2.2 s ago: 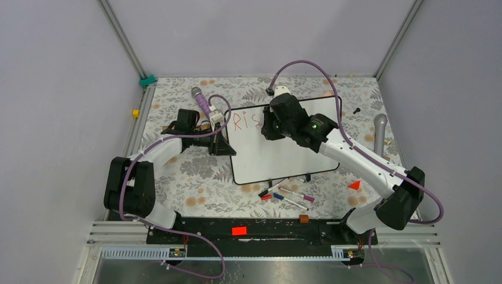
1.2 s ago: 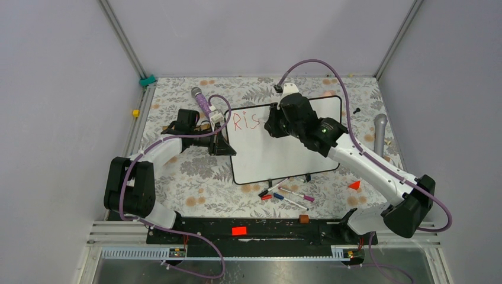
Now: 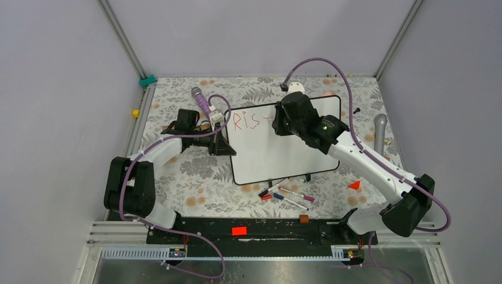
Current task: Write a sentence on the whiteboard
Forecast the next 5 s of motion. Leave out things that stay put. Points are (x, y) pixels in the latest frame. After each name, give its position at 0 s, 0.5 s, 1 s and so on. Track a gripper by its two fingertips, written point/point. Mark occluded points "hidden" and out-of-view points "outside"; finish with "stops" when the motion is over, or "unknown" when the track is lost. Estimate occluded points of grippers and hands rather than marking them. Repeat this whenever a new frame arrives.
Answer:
robot's right gripper: (274, 124)/(276, 124) (276, 123)/(278, 123) (274, 116)/(275, 116) (270, 119)/(272, 119) (270, 125)/(272, 125) (276, 128)/(278, 128) (283, 122)/(285, 122) (287, 120)/(289, 120) (285, 121)/(287, 120) (287, 122)/(289, 122) (297, 125)/(299, 124)

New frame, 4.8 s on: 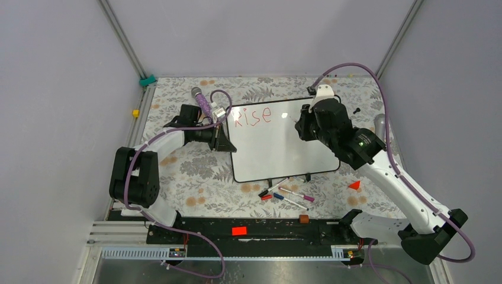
robot's right gripper: (297, 125)/(299, 125) (294, 124)/(296, 124) (294, 127)/(296, 127) (280, 127)/(282, 127) (275, 141)/(277, 140) (273, 142)/(275, 142) (297, 128)/(299, 128) (301, 122)/(303, 122) (290, 132)/(292, 132) (262, 141)/(263, 140) (267, 146)/(269, 145)

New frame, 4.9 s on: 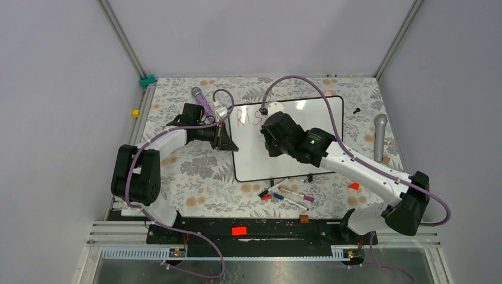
robot's right gripper: (267, 146)/(269, 145) (252, 150)/(254, 148) (247, 146)/(248, 145) (248, 143)/(250, 142) (250, 144)/(252, 143) (253, 143)/(254, 142) (255, 142)/(257, 141) (253, 142)/(255, 141) (252, 143)/(254, 142) stops

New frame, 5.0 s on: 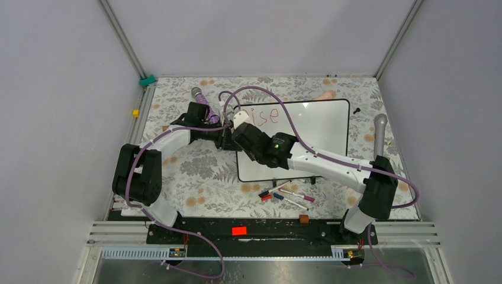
robot's right gripper: (253, 146)/(255, 144) (254, 142)/(256, 141) (256, 145)/(257, 144) (259, 141)/(260, 140) (259, 134)/(260, 133) (257, 135)/(259, 133) (258, 136)/(259, 135) (262, 148)/(264, 147) (261, 144)/(263, 143) stops

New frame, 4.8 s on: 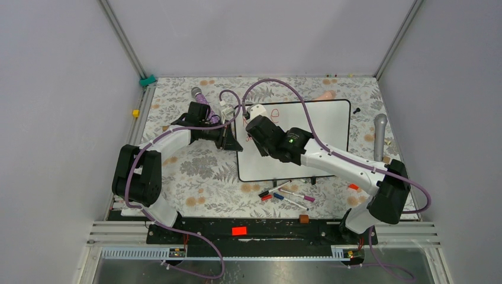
robot's right gripper: (264, 143)/(265, 142) (262, 145)/(264, 144) (269, 136)/(270, 135) (278, 140)/(280, 139) (284, 149)/(286, 148) (277, 146)/(279, 145) (270, 141)/(272, 141) (267, 138)/(269, 137) stops

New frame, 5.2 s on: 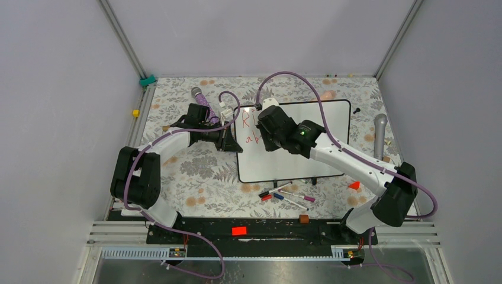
robot's right gripper: (266, 142)/(268, 141) (268, 146)/(270, 146) (269, 140)/(271, 139) (266, 139)/(268, 138) (270, 138)/(272, 137) (273, 136)/(274, 135) (272, 137)/(274, 136) (277, 144)/(279, 144) (275, 138)/(277, 137) (281, 137)/(283, 137) (282, 141)/(284, 140)

